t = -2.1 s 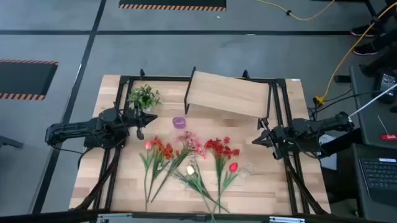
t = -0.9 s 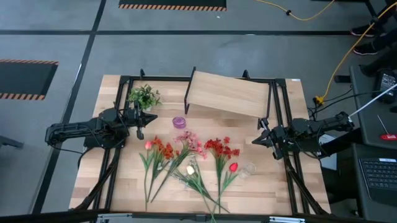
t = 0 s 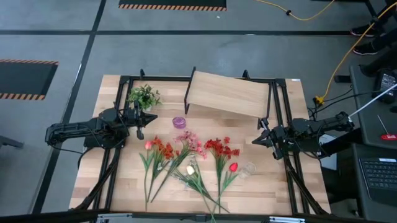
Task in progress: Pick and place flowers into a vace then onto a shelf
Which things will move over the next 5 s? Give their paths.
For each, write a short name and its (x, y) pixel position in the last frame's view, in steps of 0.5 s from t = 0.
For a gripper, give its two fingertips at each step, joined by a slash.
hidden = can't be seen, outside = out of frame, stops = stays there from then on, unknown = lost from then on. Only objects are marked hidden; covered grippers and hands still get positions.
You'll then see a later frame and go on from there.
robot's left gripper: (158, 117)/(158, 117) (158, 117)/(158, 117) (158, 117)/(158, 117) (158, 117)/(158, 117) (158, 117)/(158, 117) (158, 117)/(158, 117) (158, 117)/(158, 117) (158, 116)/(158, 116) (156, 114)/(156, 114) (160, 112)/(160, 112) (169, 109)/(169, 110)
robot's right gripper: (252, 143)/(252, 143) (252, 143)/(252, 143) (252, 143)/(252, 143) (252, 143)/(252, 143) (252, 143)/(252, 143) (252, 143)/(252, 143) (252, 143)/(252, 143) (252, 140)/(252, 140) (252, 131)/(252, 130) (252, 121)/(252, 120) (248, 108)/(249, 107)

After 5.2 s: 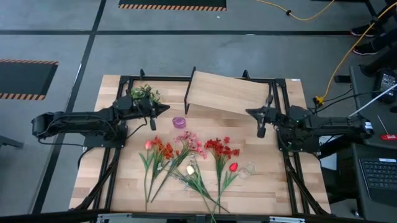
robot's left gripper: (171, 107)/(171, 107) (174, 110)/(174, 110) (173, 118)/(173, 118) (176, 128)/(176, 128) (176, 144)/(176, 144) (172, 160)/(172, 161) (172, 161)/(172, 163) (169, 158)/(172, 163) (169, 160)/(173, 166) (168, 169)/(172, 174) (168, 168)/(172, 173)
robot's right gripper: (245, 112)/(245, 111) (241, 120)/(241, 119) stops

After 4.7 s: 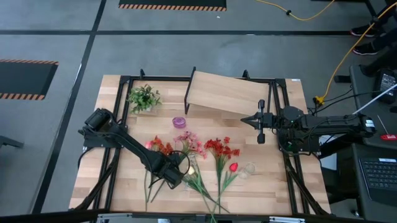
pink flower bunch: (183, 156) (183, 156) (183, 156) (183, 155) (183, 154) (183, 152) (182, 139) (194, 139) (198, 131) (203, 123) (207, 116)
robot's left gripper: (168, 168)/(172, 174) (168, 168)/(172, 173) (169, 169)/(171, 172) (169, 170)/(171, 172) (170, 171)/(170, 171) (169, 164)/(169, 164) (167, 150)/(167, 150) (179, 144)/(179, 144) (190, 140)/(190, 140) (194, 129)/(194, 129) (197, 123)/(197, 123)

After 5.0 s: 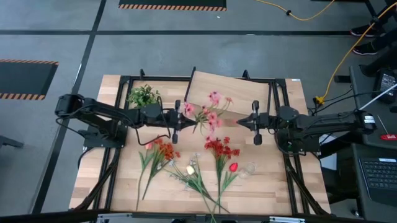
pink flower bunch: (207, 116) (213, 114) (223, 112) (222, 112) (216, 110) (201, 102) (191, 96) (184, 94) (187, 95) stops
robot's left gripper: (197, 123)/(197, 123) (205, 120)/(205, 120) (212, 118)/(212, 118) (213, 118)/(213, 118) (208, 116)/(208, 116) (193, 111)/(193, 111) (180, 107)/(180, 107) (178, 107)/(178, 107) (180, 108)/(180, 108) (182, 110)/(182, 110) (181, 111)/(181, 111)
robot's right gripper: (236, 122)/(236, 122) (229, 123)/(229, 121) (223, 127)/(223, 121) (219, 128)/(219, 122) (219, 128)/(218, 122) (219, 129)/(219, 122) (219, 128)/(219, 123) stops

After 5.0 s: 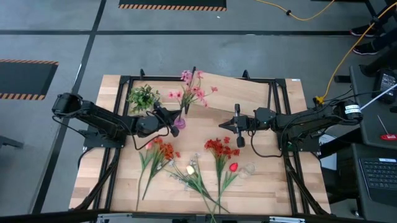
pink flower bunch: (190, 96) (192, 96) (198, 102) (199, 105) (199, 109) stops
robot's left gripper: (181, 111)/(181, 111) (181, 111)/(181, 112) (178, 107)/(182, 112) (179, 108)/(182, 114) (180, 118)/(183, 124) (184, 135)/(185, 142) (184, 137)/(185, 141) (184, 141)/(184, 145) (184, 146)/(184, 150) stops
robot's right gripper: (219, 126)/(219, 126) (219, 126)/(219, 126) (219, 126)/(219, 126) (219, 126)/(219, 126) (219, 126)/(219, 126) (219, 127)/(219, 127) (219, 140)/(219, 140) (216, 163)/(216, 163) (211, 173)/(211, 172) (214, 177)/(214, 177) (211, 182)/(211, 178)

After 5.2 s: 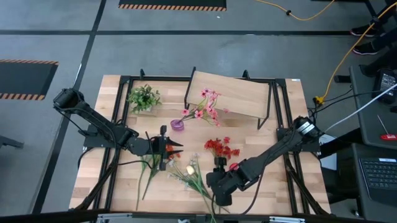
white tulip: (200, 188) (200, 188) (200, 188) (200, 188) (200, 188) (200, 188) (200, 188) (200, 186) (202, 177) (205, 169) (210, 165)
robot's right gripper: (211, 184)/(211, 178) (208, 189)/(207, 181) (206, 190)/(206, 183) (204, 193)/(204, 186) (201, 193)/(201, 186) (199, 190)/(200, 183) (199, 188)/(199, 184) (201, 183)/(201, 183) (202, 173)/(202, 173) (204, 165)/(204, 165) (210, 163)/(210, 163)

